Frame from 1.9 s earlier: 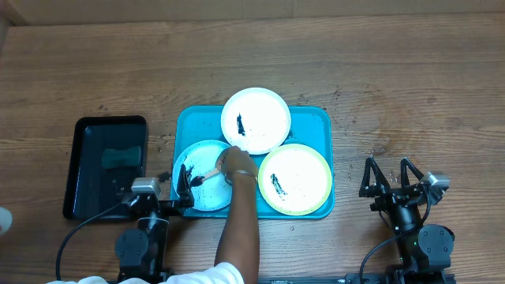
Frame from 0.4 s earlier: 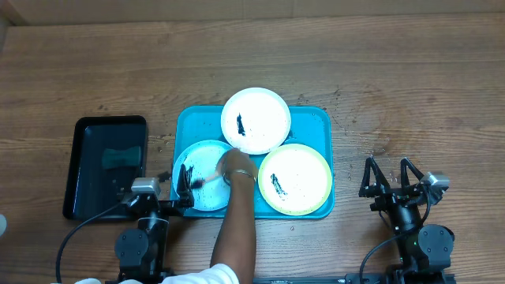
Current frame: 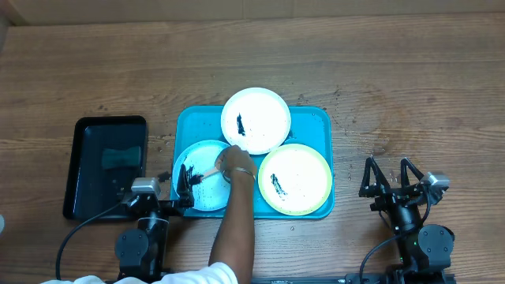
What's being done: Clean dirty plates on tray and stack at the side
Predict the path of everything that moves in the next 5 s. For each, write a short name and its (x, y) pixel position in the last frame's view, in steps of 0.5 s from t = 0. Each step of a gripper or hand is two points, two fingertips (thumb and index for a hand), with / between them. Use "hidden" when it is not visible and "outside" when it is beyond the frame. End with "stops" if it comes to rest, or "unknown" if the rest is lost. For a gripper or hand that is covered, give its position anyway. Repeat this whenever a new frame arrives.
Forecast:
small paintbrush: (210, 173) (211, 170) (211, 174) (211, 177) (211, 179) (211, 132) hidden hidden hidden hidden hidden
human hand: (219, 170)/(215, 165) (219, 167)/(215, 163) (221, 170)/(217, 166) (221, 173)/(216, 168) (220, 175)/(216, 170) (225, 135)/(222, 129) outside outside outside outside outside

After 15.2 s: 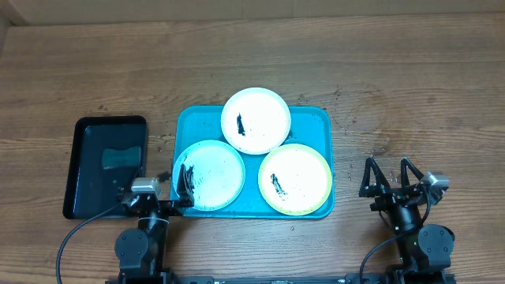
robot's left gripper: (141, 168)/(182, 166) (141, 168)/(182, 166) (141, 168)/(182, 166) (141, 168)/(182, 166) (154, 165)/(189, 164) (176, 159)/(198, 169) (137, 150)/(174, 135) (116, 158)/(139, 123) (127, 173)/(131, 135) (126, 167)/(125, 138) (125, 170)/(123, 140)

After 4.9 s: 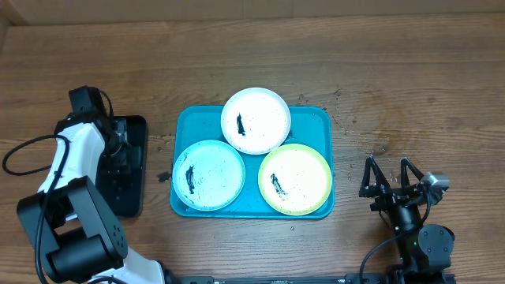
dark green sponge: (122, 157) (121, 159) (120, 162) (119, 166) (119, 167) (118, 167) (119, 166) (119, 164) (119, 164) (119, 165) (116, 158)
robot's left gripper: (124, 168)/(121, 138) (129, 173)/(128, 152) (123, 169)/(123, 168) (120, 187)/(120, 154) (111, 184)/(110, 156) (109, 171)/(109, 170) (122, 187)/(122, 154) (136, 171)/(136, 163) (132, 182)/(132, 155) (120, 178)/(120, 165) (119, 173)/(119, 172)

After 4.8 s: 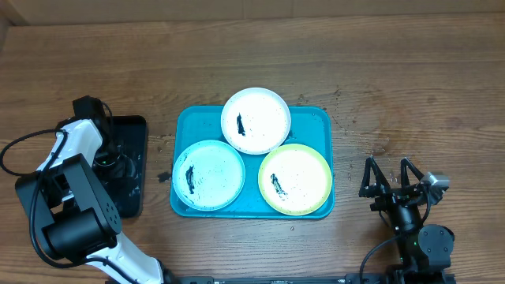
dark green sponge: (117, 164) (116, 150) (117, 140) (120, 148) (112, 148) (102, 147) (103, 153) (92, 143) (100, 154) (122, 167) (113, 162)
robot's left gripper: (119, 173)/(119, 172) (110, 146)/(110, 145) (114, 135)/(114, 135) (121, 144)/(121, 143) (114, 146)/(114, 145) (106, 143)/(106, 142) (115, 162)/(115, 162) (93, 133)/(93, 133) (100, 147)/(100, 146) (123, 162)/(123, 162) (110, 155)/(110, 155)

